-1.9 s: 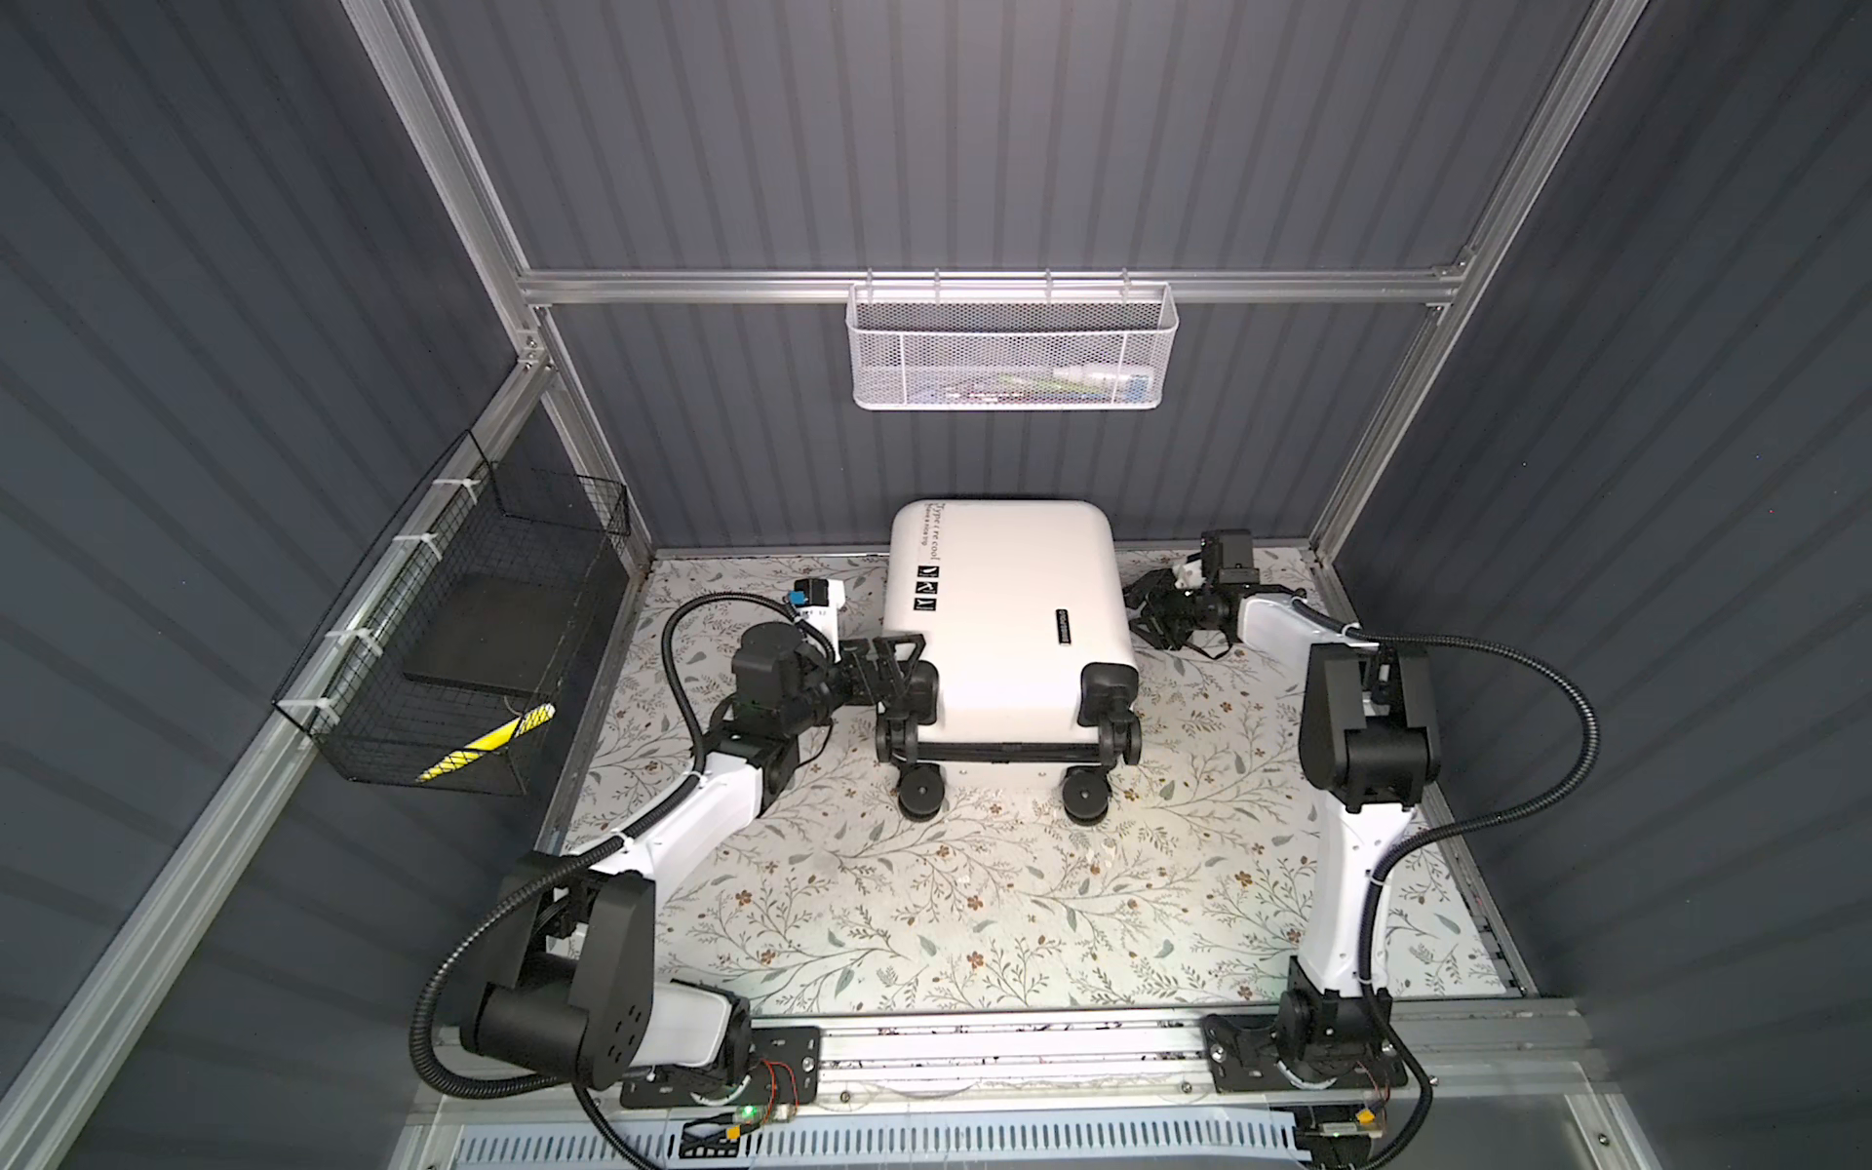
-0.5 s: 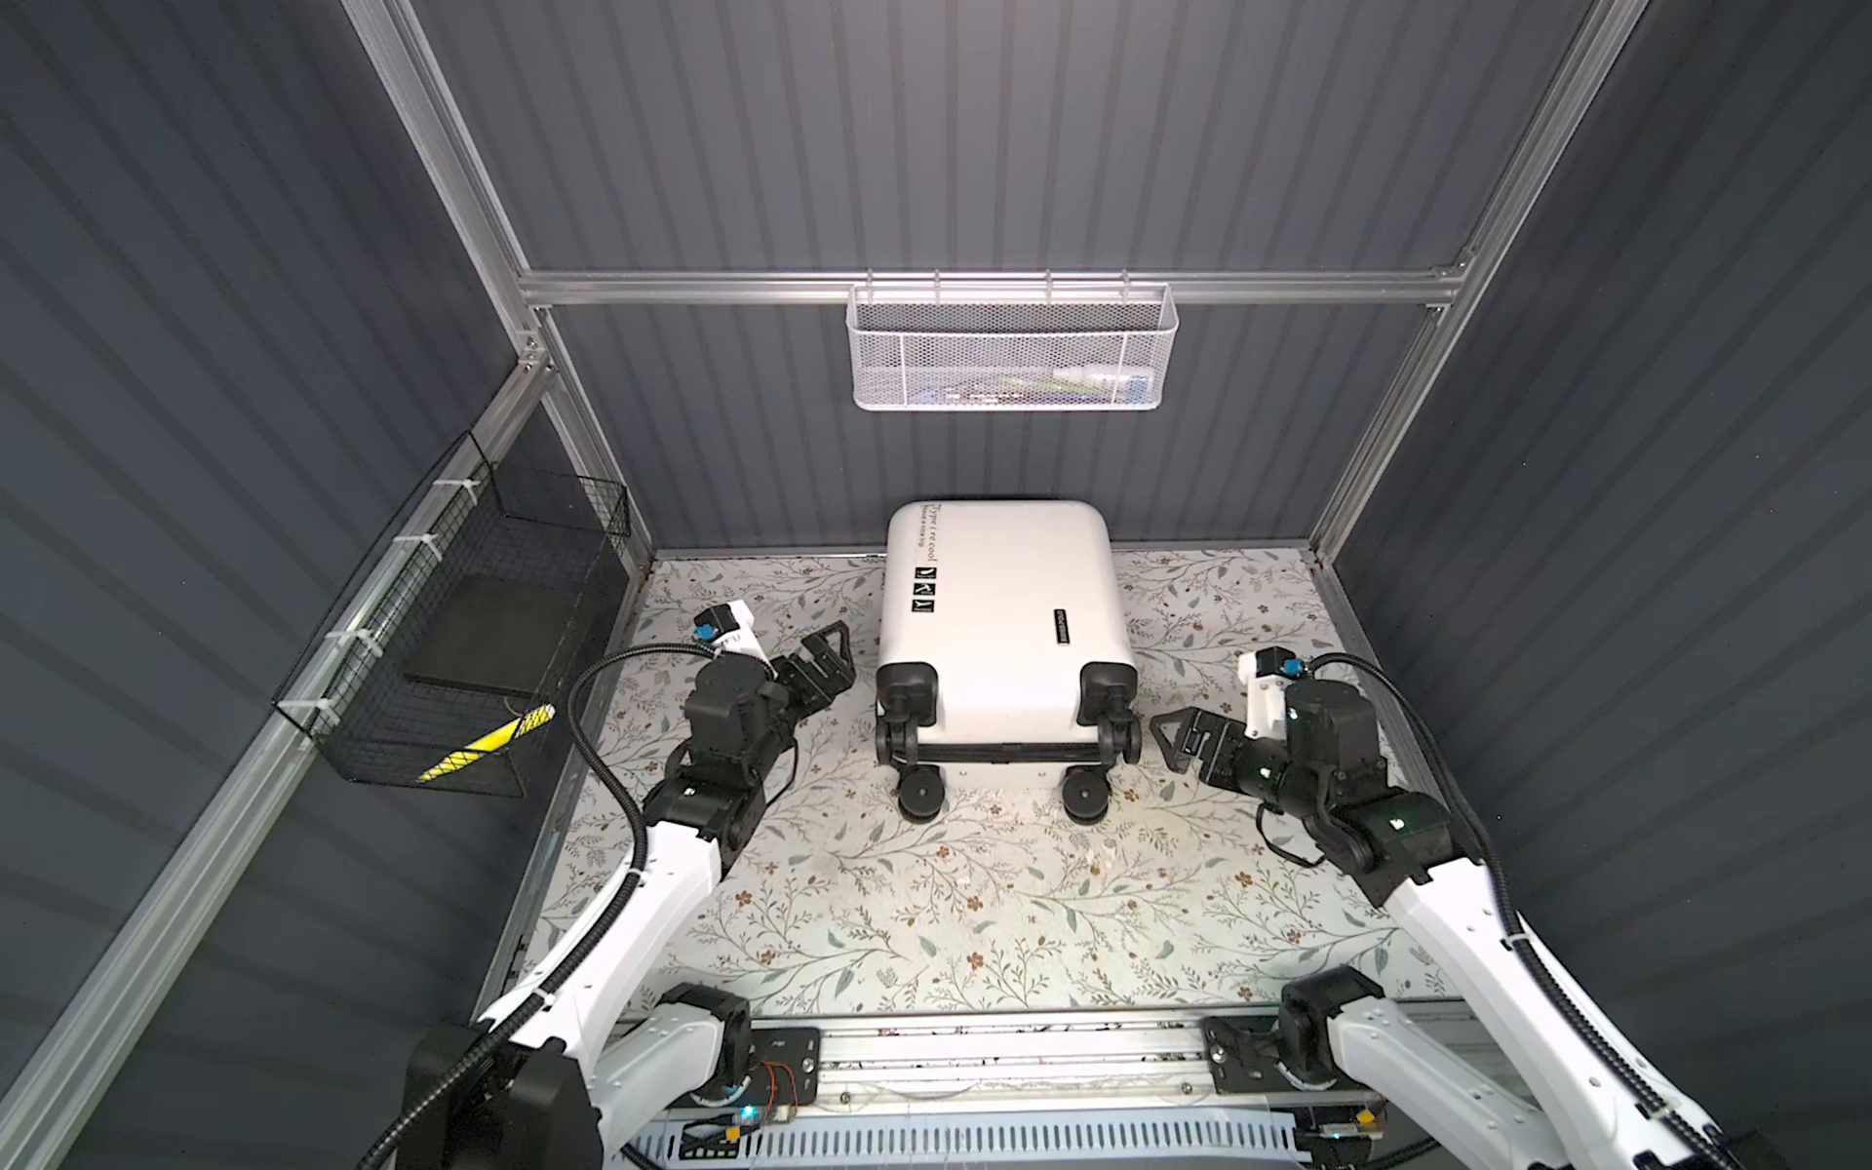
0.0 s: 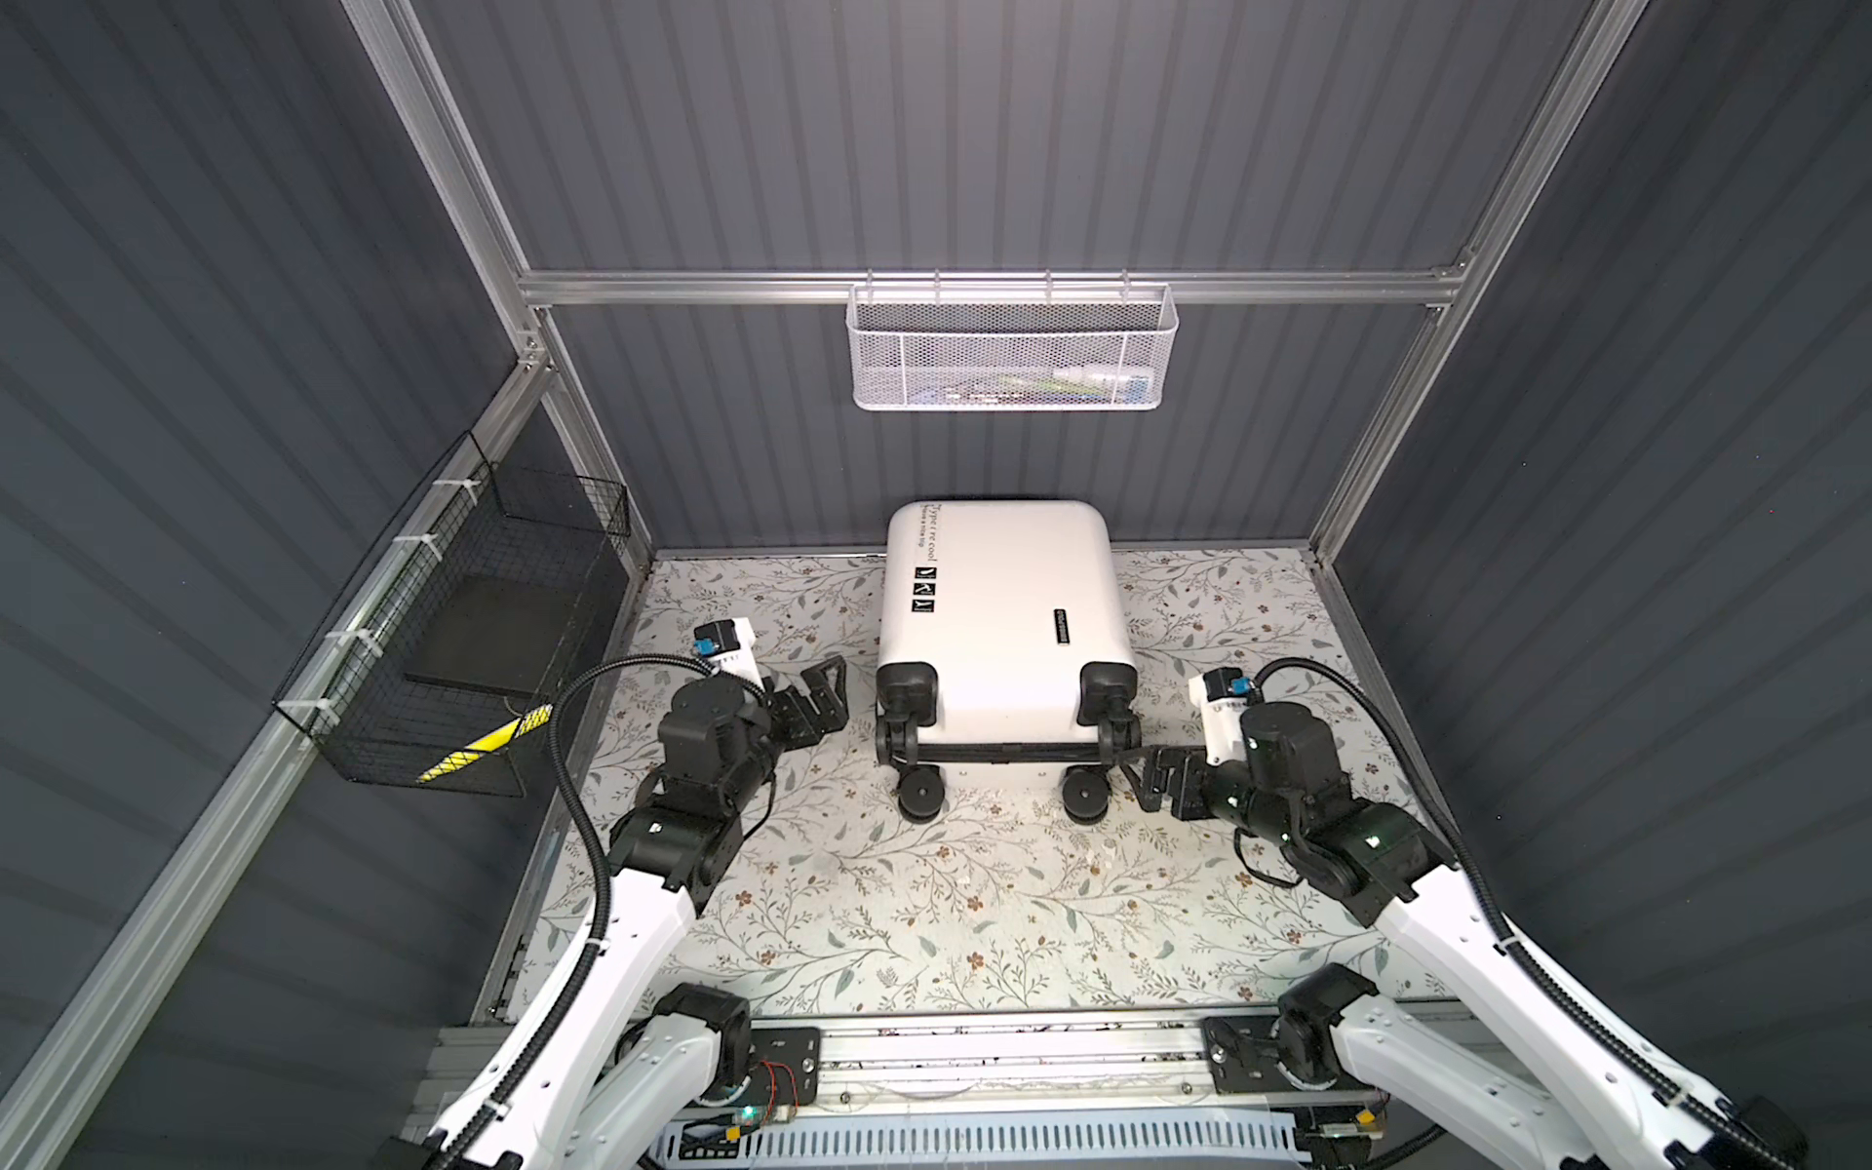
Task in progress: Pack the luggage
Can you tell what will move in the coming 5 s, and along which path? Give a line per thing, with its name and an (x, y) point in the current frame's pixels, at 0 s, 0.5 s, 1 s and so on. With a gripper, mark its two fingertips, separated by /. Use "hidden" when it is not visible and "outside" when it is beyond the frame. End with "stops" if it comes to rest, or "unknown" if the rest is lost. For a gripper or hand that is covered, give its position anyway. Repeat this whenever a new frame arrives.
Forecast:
robot's left gripper: (772, 680)/(840, 661) (778, 734)/(843, 715) (782, 757)/(844, 737) (787, 759)/(847, 738) (791, 768)/(851, 745) (809, 787)/(864, 772) (845, 785)/(889, 783) (869, 779)/(897, 782) (887, 764)/(905, 768) stops
robot's right gripper: (1122, 756)/(1185, 755) (1092, 754)/(1156, 746) (1091, 746)/(1147, 740) stops

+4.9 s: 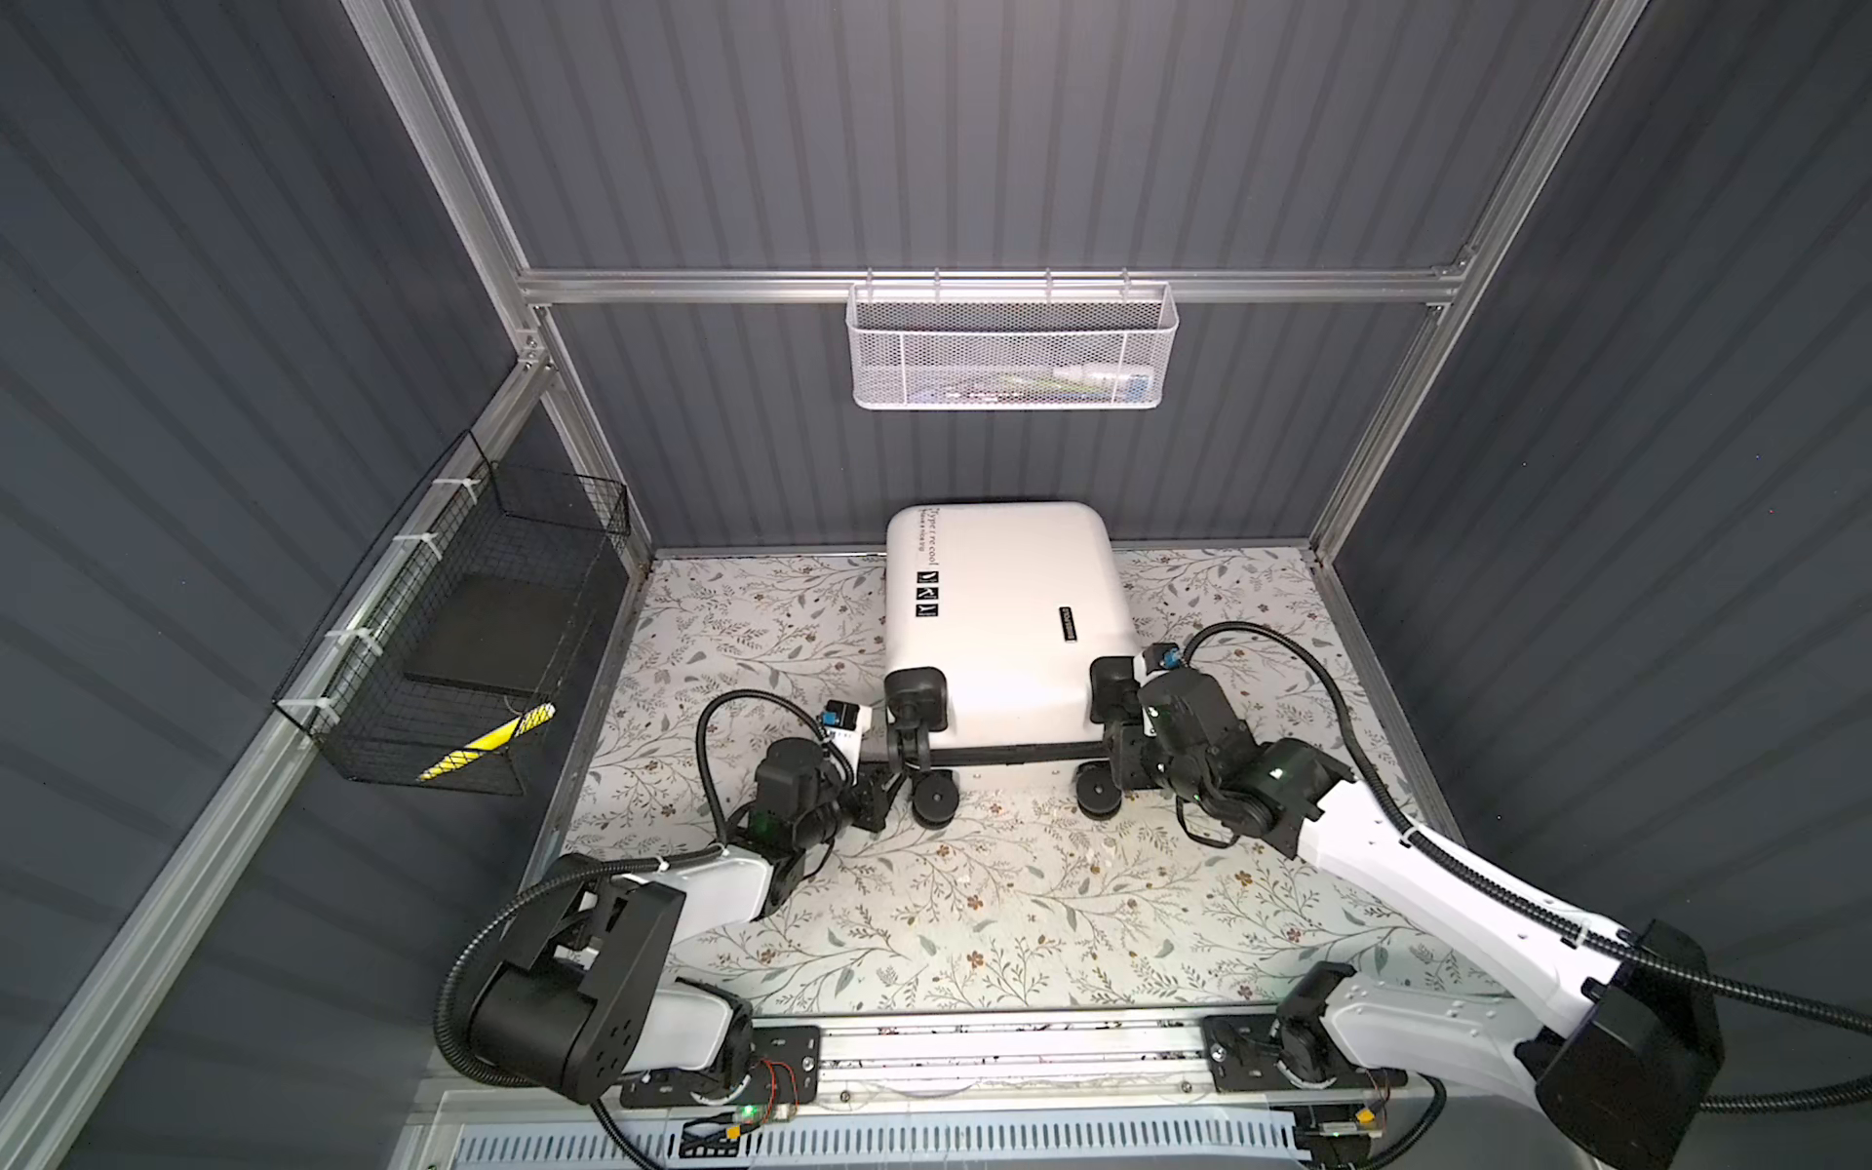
robot's left gripper: (895, 766)/(905, 768) (901, 765)/(902, 766) (894, 770)/(895, 771) (889, 773)/(890, 773) (897, 778)/(898, 778) (921, 790)/(923, 791) (922, 787)/(923, 787) (942, 784)/(943, 785) (954, 784)/(955, 785) (981, 778)/(982, 779) (1020, 770)/(1021, 771)

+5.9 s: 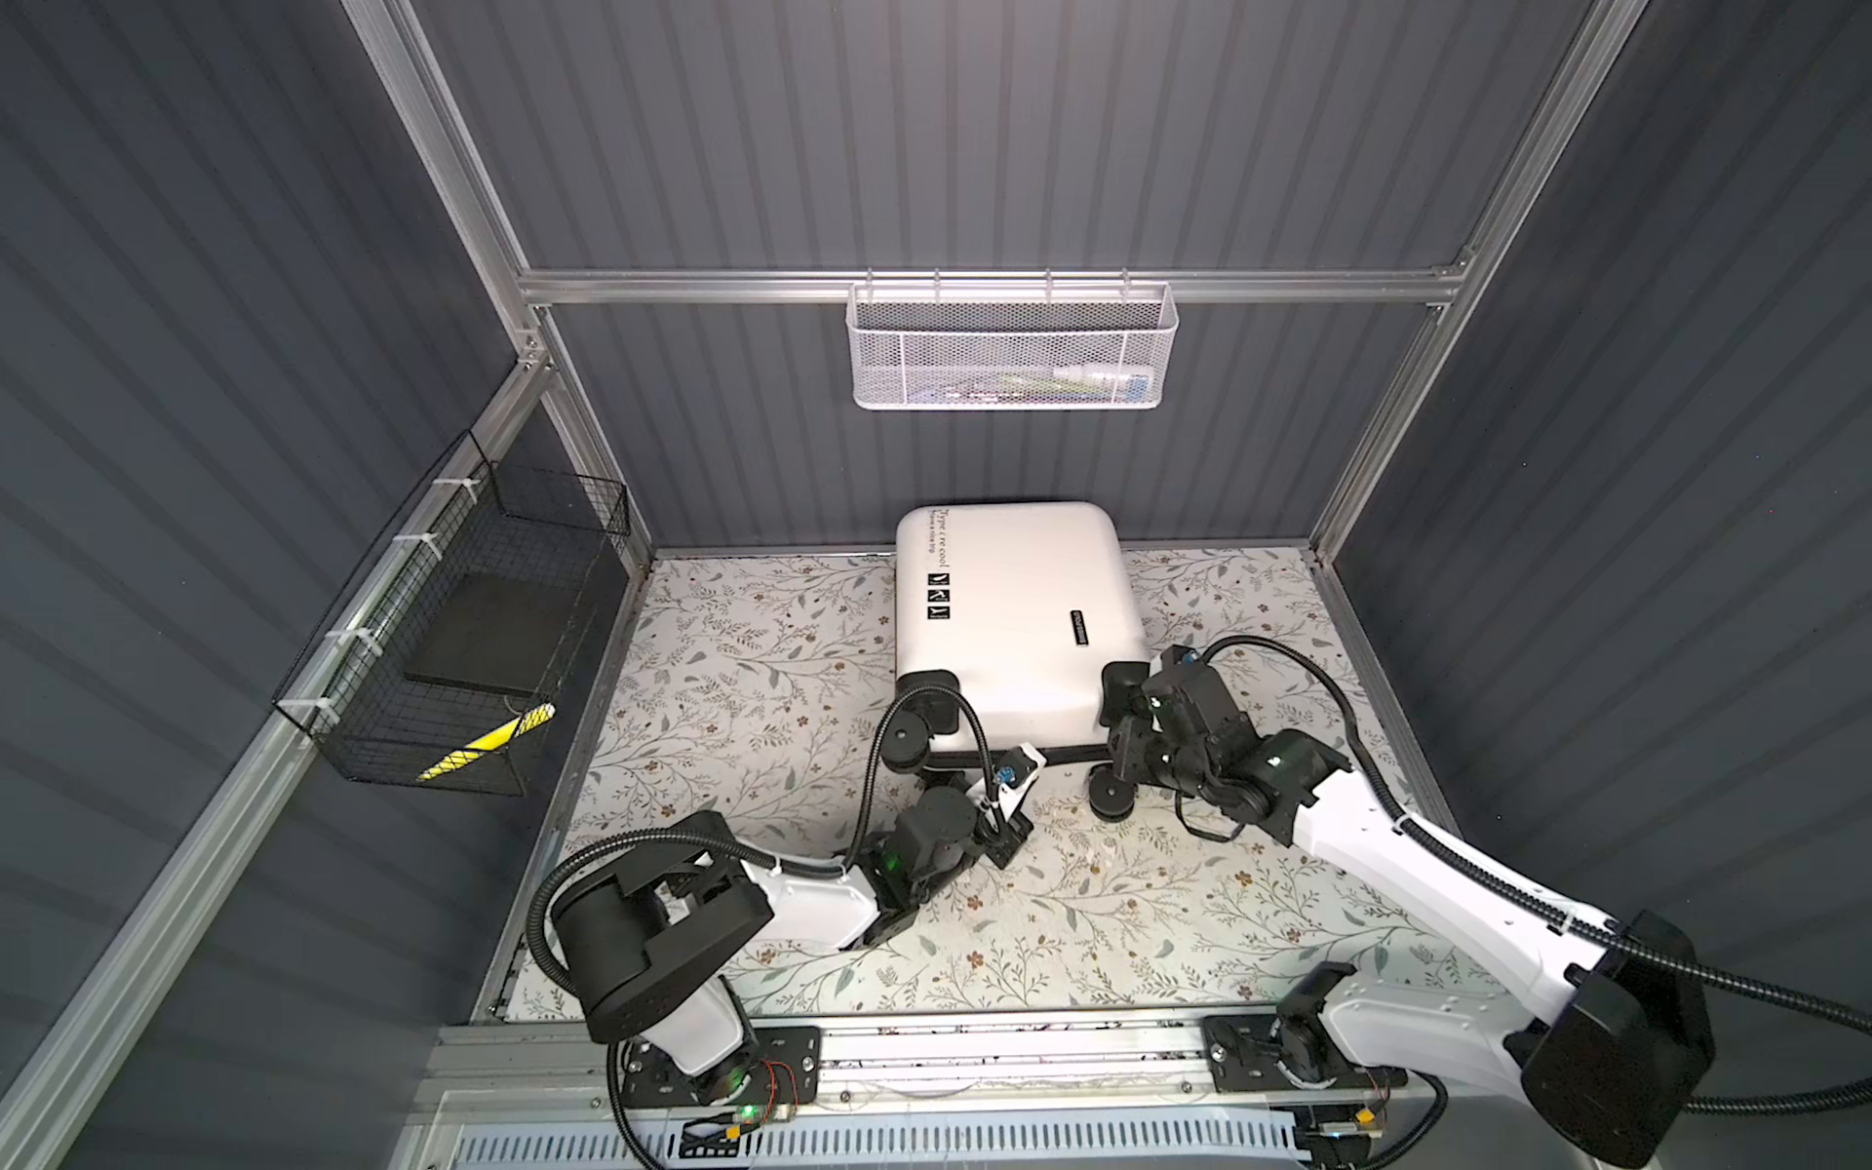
white hard-shell suitcase: (1018, 652) (1015, 652) (1017, 652) (1023, 657) (1025, 662) (1014, 667) (986, 670) (970, 670) stops
robot's left gripper: (1036, 781)/(1037, 782) (1062, 777)/(1063, 778) (1104, 763)/(1105, 764) (1111, 779)/(1112, 781) (1107, 784)/(1108, 785) (1101, 790)/(1103, 791) (1086, 794)/(1087, 795) (1068, 800)/(1074, 808) (1022, 799)/(1051, 834) (951, 739)/(1023, 793) (915, 726)/(998, 753)
robot's right gripper: (1108, 741)/(1138, 746) (1097, 745)/(1128, 751) (1099, 742)/(1130, 748) (1185, 681)/(1223, 706) (1179, 711)/(1205, 738) (1128, 730)/(1152, 751) (1103, 737)/(1126, 758) (1084, 747)/(1111, 769) (1078, 745)/(1111, 769) (1098, 732)/(1155, 758) (1144, 722)/(1206, 745)

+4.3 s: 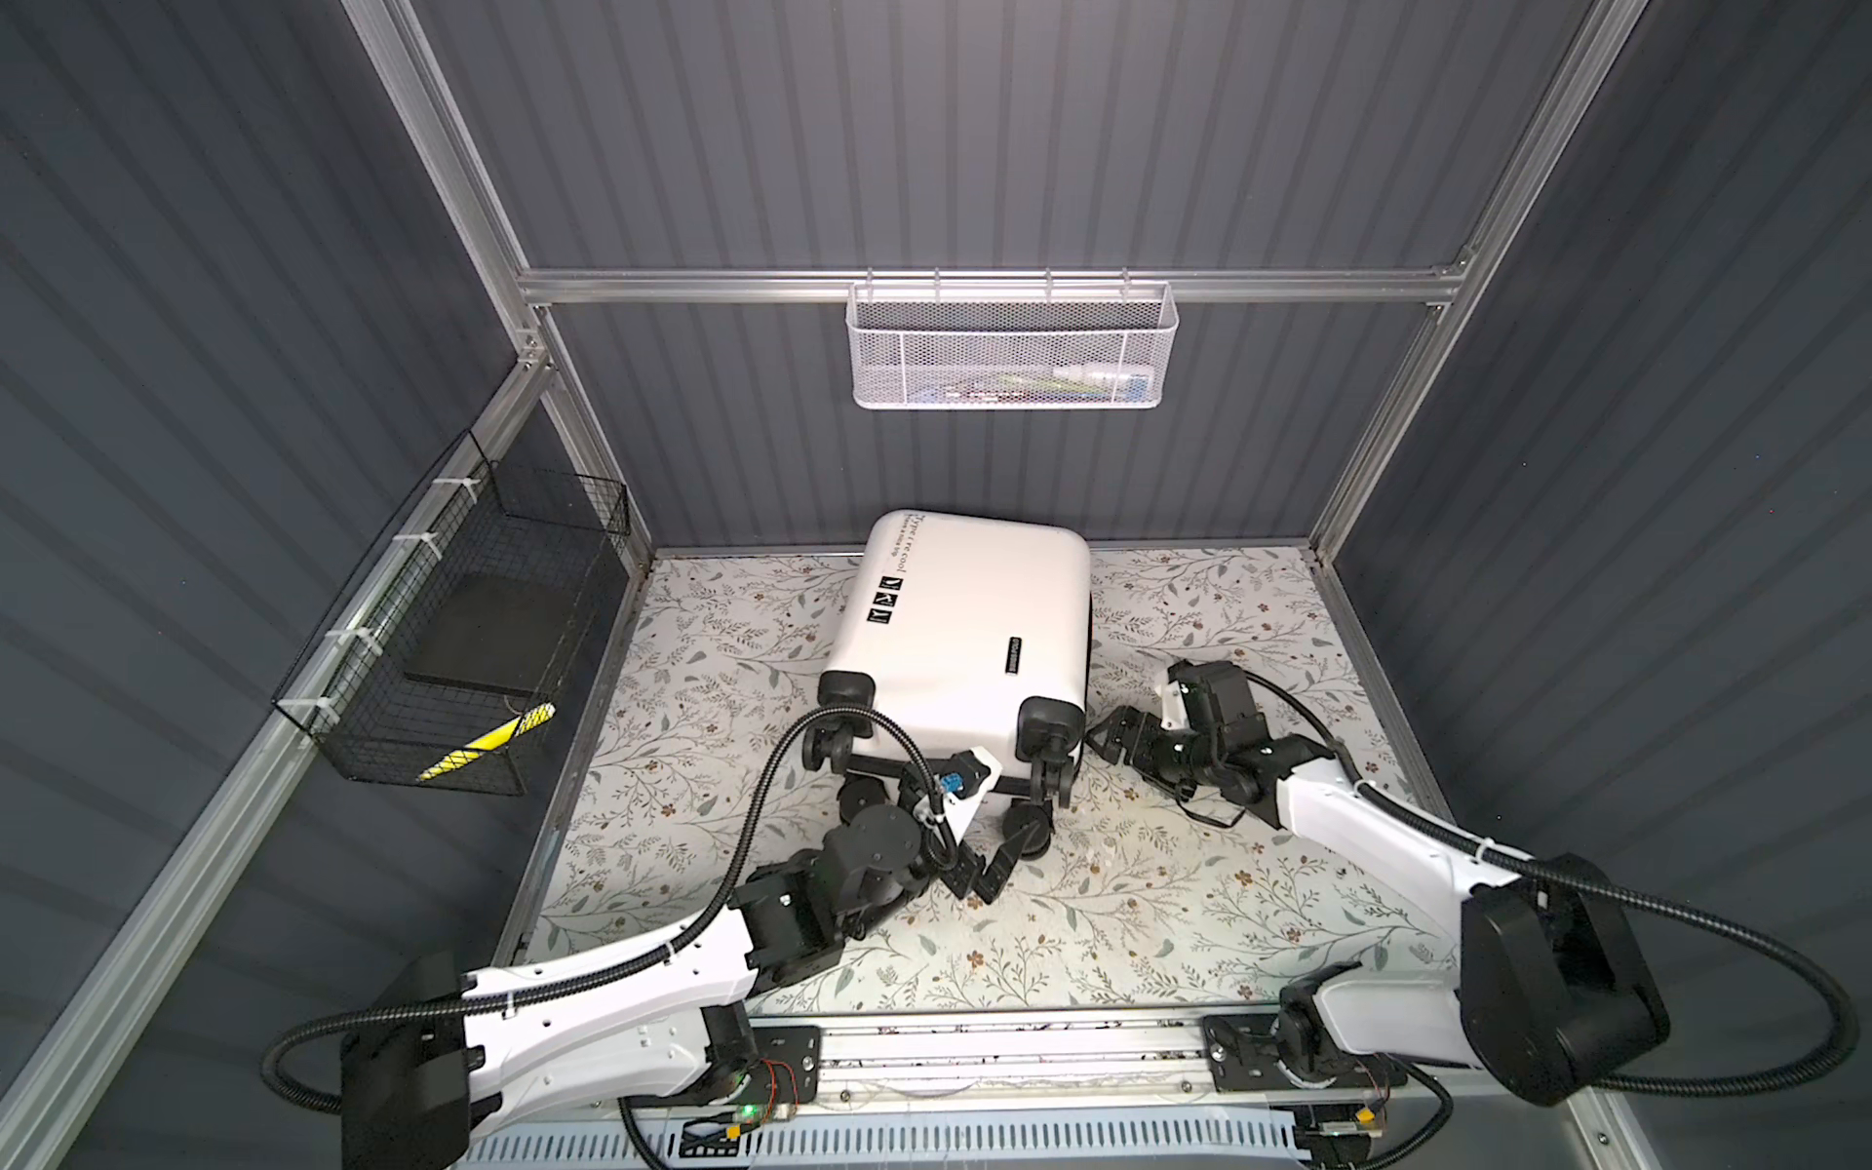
robot's left gripper: (969, 763)/(1034, 825) (917, 730)/(998, 762) (976, 709)/(1057, 744) (998, 714)/(1079, 745) (1005, 719)/(1087, 744) (1013, 761)/(1094, 784) (1018, 763)/(1084, 780) (1033, 763)/(1090, 780) stops
robot's right gripper: (1086, 737)/(1132, 764) (1132, 720)/(1195, 743) (1140, 739)/(1200, 763) (1126, 749)/(1184, 769) (1123, 777)/(1177, 795) (1123, 785)/(1175, 801) (1118, 792)/(1165, 806) (1112, 808)/(1155, 819) (1104, 818)/(1145, 824) (1079, 829)/(1118, 827) (1069, 818)/(1100, 811)

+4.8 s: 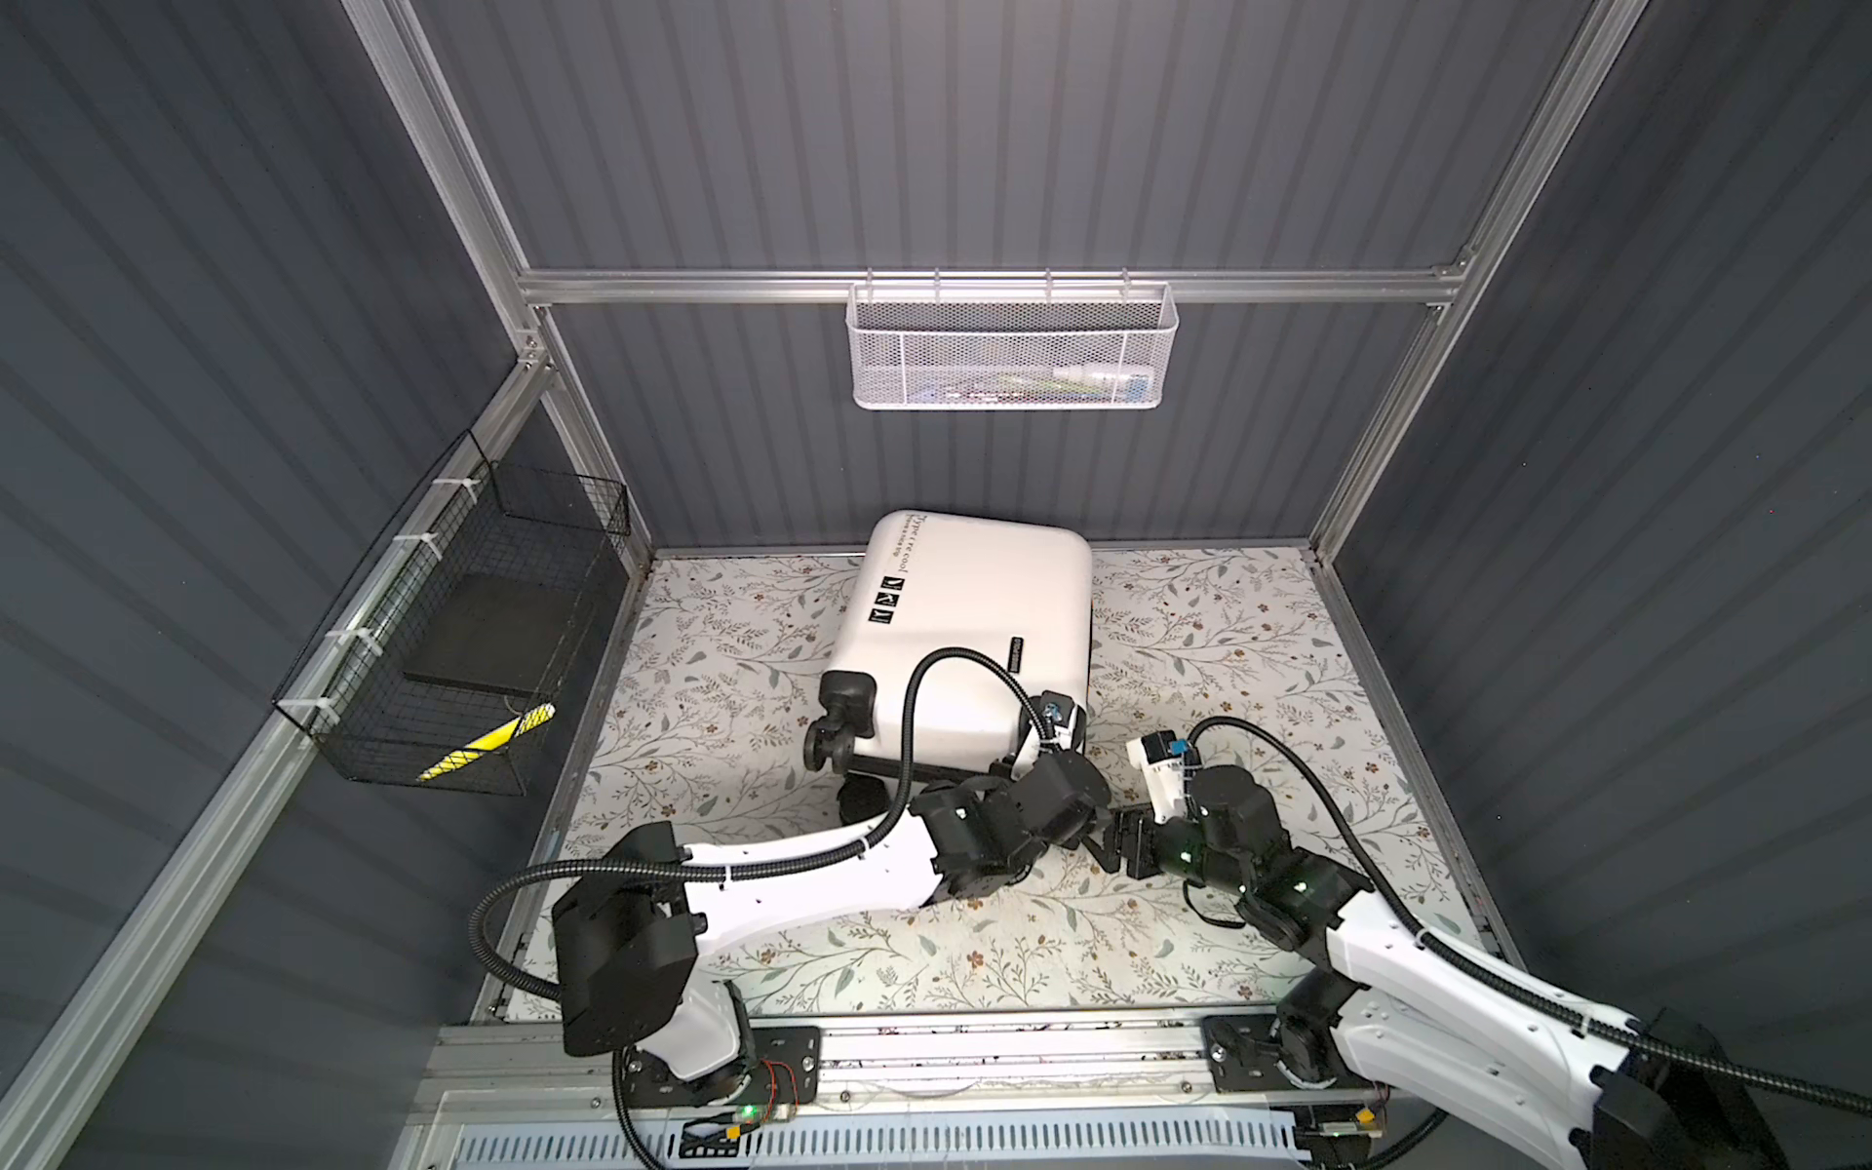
white hard-shell suitcase: (962, 670) (962, 670) (965, 670) (983, 670) (983, 670) (986, 670) (987, 670) (995, 674) stops
robot's left gripper: (1043, 768)/(1078, 780) (1043, 768)/(1078, 780) (1046, 768)/(1082, 779) (1058, 773)/(1093, 785) (1059, 773)/(1094, 785) (1061, 772)/(1096, 784) (1060, 773)/(1096, 785) (1065, 780)/(1099, 792) (1042, 808)/(1075, 822) (1027, 810)/(1059, 824) (953, 784)/(1033, 810)
robot's right gripper: (1071, 823)/(1107, 816) (1062, 816)/(1089, 806) (1050, 813)/(1074, 803) (1047, 811)/(1066, 804) (1060, 813)/(1063, 812) (1067, 815)/(1068, 814) (1093, 800)/(1095, 799) (1109, 764)/(1110, 764) (1153, 682)/(1154, 683) (1158, 654)/(1161, 656) (1217, 614)/(1247, 646)

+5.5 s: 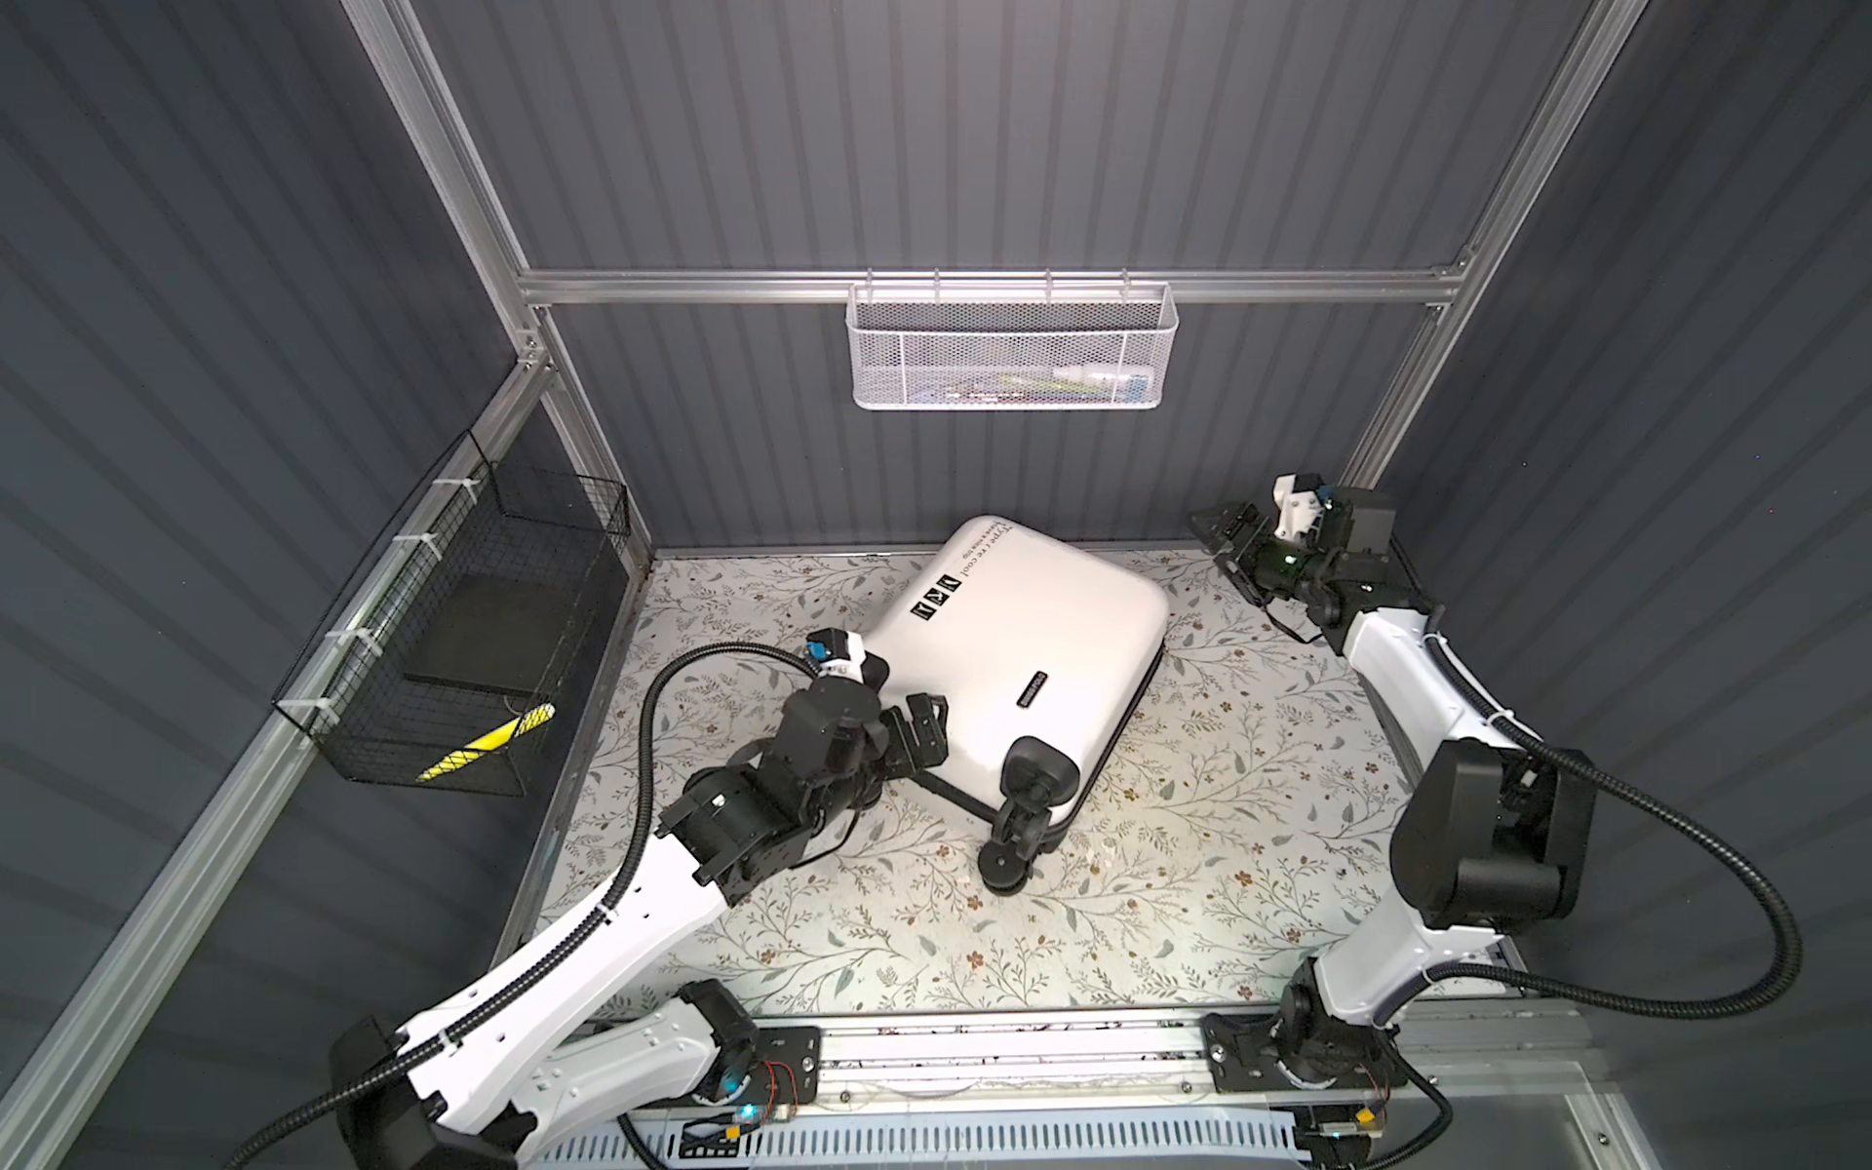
white hard-shell suitcase: (997, 684) (997, 684) (997, 684) (974, 658) (986, 646) (986, 646) (986, 646) (976, 648) stops
robot's left gripper: (867, 720)/(942, 704) (885, 710)/(954, 691) (885, 709)/(953, 688) (851, 678)/(920, 658) (859, 602)/(929, 593) (829, 645)/(899, 629) (856, 714)/(913, 687) (871, 710)/(926, 683) (869, 702)/(927, 677) (864, 727)/(918, 700) (872, 730)/(925, 703)
robot's right gripper: (1184, 518)/(1212, 557) (1132, 538)/(1158, 575) (1120, 556)/(1144, 585) (1112, 612)/(1136, 634) (1100, 718)/(1128, 734) (1124, 690)/(1160, 714) (1111, 669)/(1148, 697) (1076, 691)/(1115, 716) (1065, 748)/(1103, 758) (1047, 861)/(1079, 849) (1032, 825)/(1061, 814)

